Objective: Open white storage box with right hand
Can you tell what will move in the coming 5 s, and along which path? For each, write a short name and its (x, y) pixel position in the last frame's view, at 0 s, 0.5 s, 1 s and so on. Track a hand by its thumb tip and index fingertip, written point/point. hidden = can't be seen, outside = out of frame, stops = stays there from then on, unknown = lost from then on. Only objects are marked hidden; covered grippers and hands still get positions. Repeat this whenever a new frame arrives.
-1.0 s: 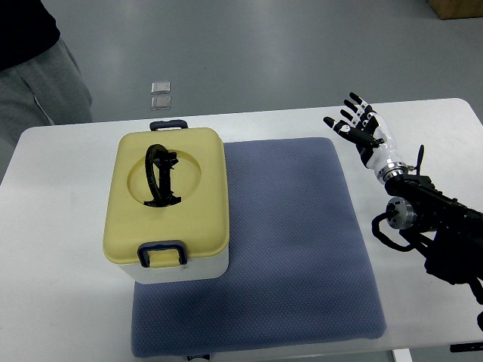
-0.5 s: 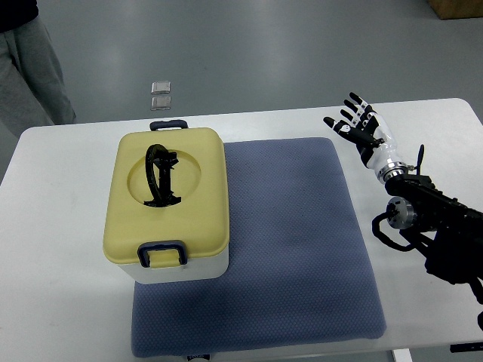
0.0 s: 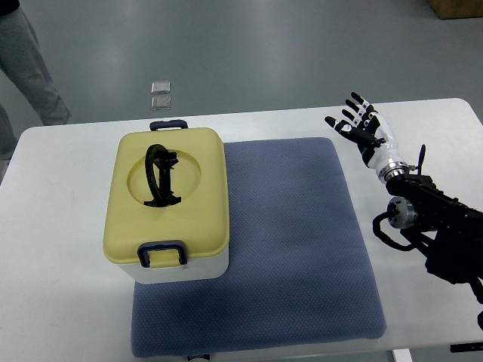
yellow box lid with black handle: (168, 193) (168, 193) (168, 193) (168, 193) (168, 193) (168, 193) (168, 193) (167, 193) (167, 194) (162, 186) (180, 157)
white and black five-fingered robot hand: (327, 118)/(343, 111) (315, 88)/(333, 78) (271, 66)/(267, 46) (203, 117)/(139, 80) (173, 156)/(86, 138) (174, 174)/(108, 177) (173, 180)/(127, 189) (171, 180)/(135, 190) (170, 177)/(145, 188) (171, 166)/(150, 178) (184, 132)/(160, 141)

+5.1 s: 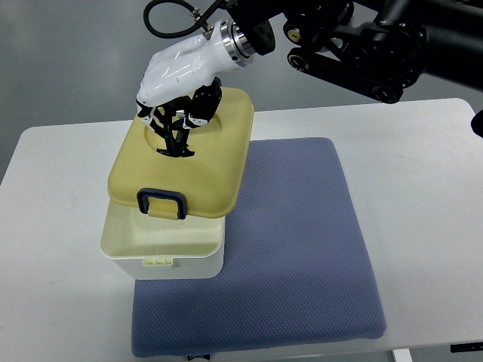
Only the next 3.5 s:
yellow box lid with black handle: (183, 152) (295, 104) (321, 158) (307, 185) (298, 197) stops
white and black five-fingered robot hand: (186, 125)/(162, 134) (307, 79)/(285, 82) (335, 137)/(314, 140) (319, 168)/(300, 170) (307, 185)/(279, 177) (306, 189)/(251, 156) (316, 137)/(292, 111) (326, 83)/(333, 67)

